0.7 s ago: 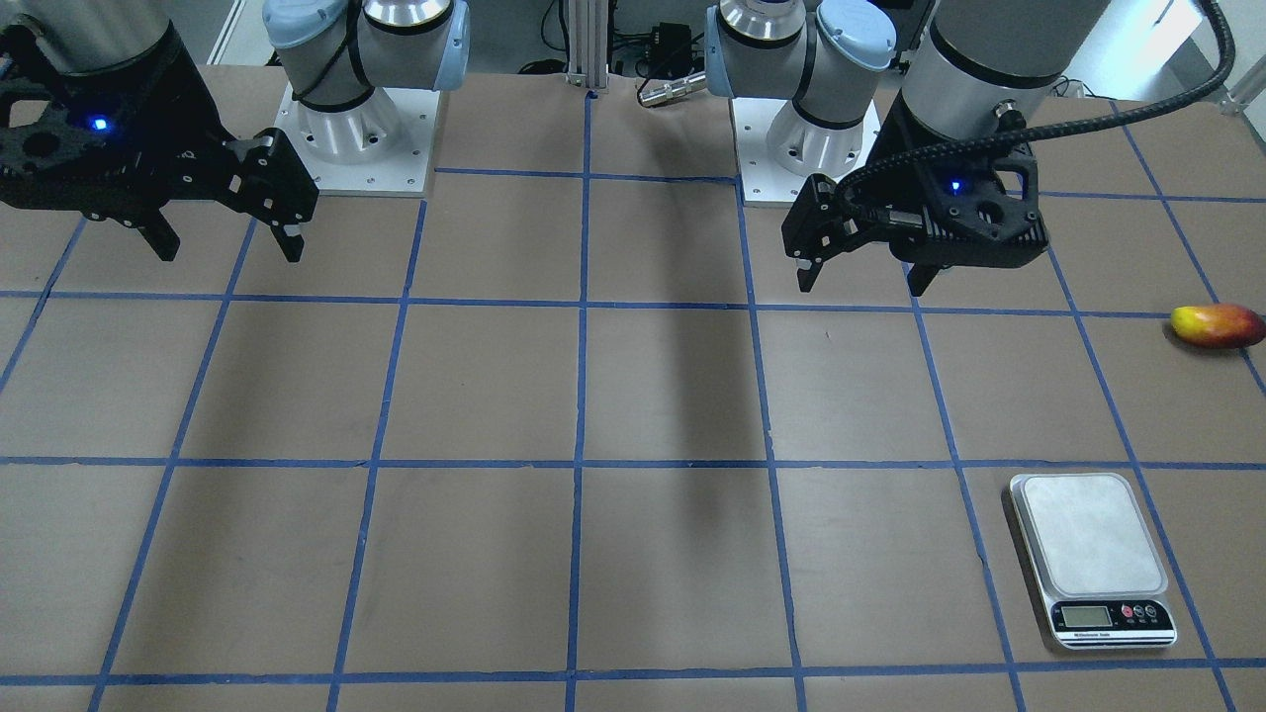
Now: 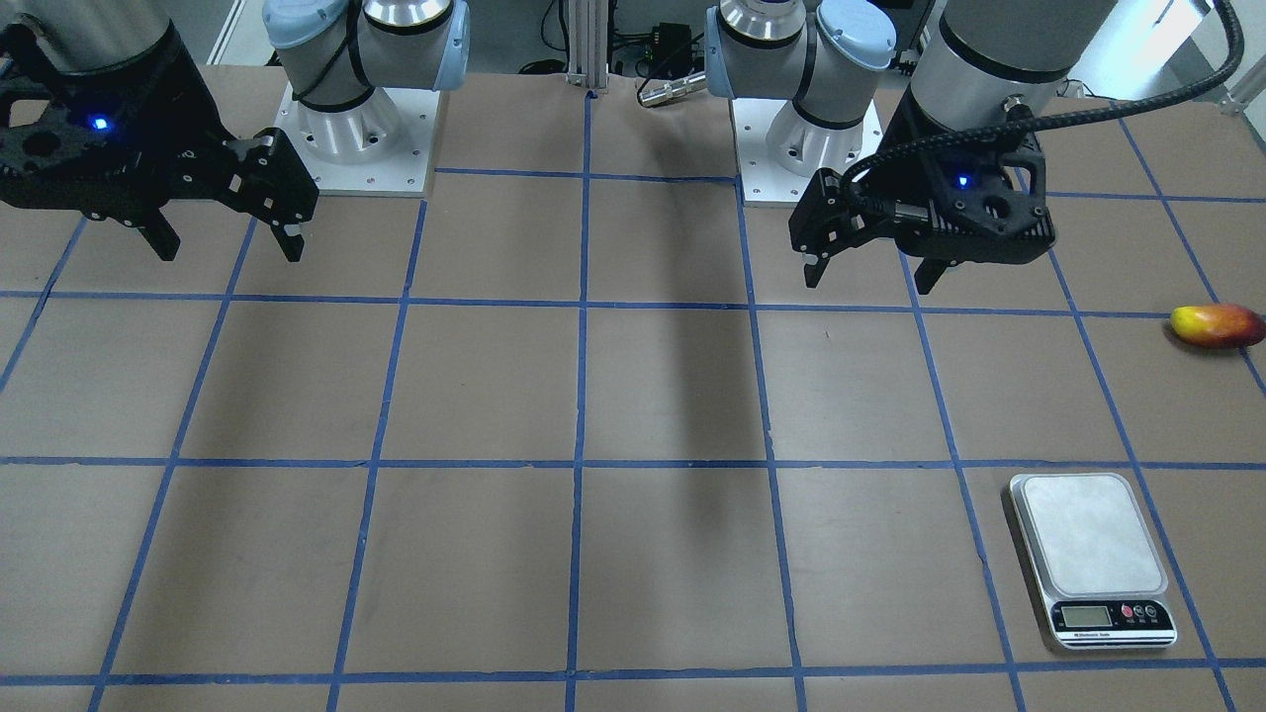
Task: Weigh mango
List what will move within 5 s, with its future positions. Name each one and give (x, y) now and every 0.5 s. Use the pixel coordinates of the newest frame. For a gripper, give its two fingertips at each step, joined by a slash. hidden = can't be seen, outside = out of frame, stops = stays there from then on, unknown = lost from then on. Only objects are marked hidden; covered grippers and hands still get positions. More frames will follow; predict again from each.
robot's left gripper: (916, 286)/(815, 279) (1001, 273)/(899, 252) (1129, 261)/(1029, 224) (1263, 252)/(1176, 201) outside/(1247, 228) outside outside/(1241, 284) (1247, 338)/(1223, 286) (1223, 349)/(1203, 299) (1216, 354)/(1198, 308) (1213, 351)/(1199, 315)

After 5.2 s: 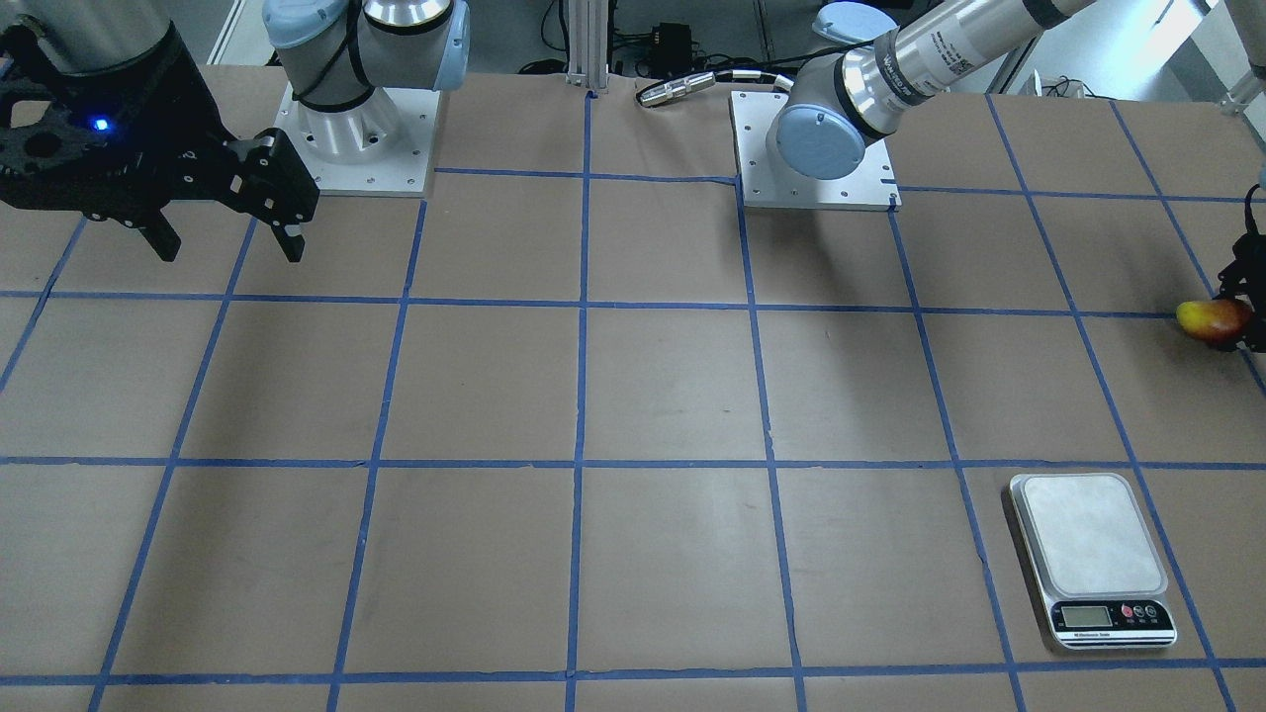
red and yellow mango: (1222, 320) (1247, 337) (1216, 415) (1184, 494) (1134, 526) (1115, 540) stops
robot's left gripper: (1219, 349)/(1204, 313) (1259, 357)/(1240, 319) outside (1206, 524)/(1176, 472) (1134, 560)/(1106, 508) (1118, 572)/(1091, 519) (1118, 579)/(1087, 516) (1145, 562)/(1105, 493) (1209, 452)/(1142, 385) (1205, 313)/(1118, 253) (1097, 286)/(998, 243)

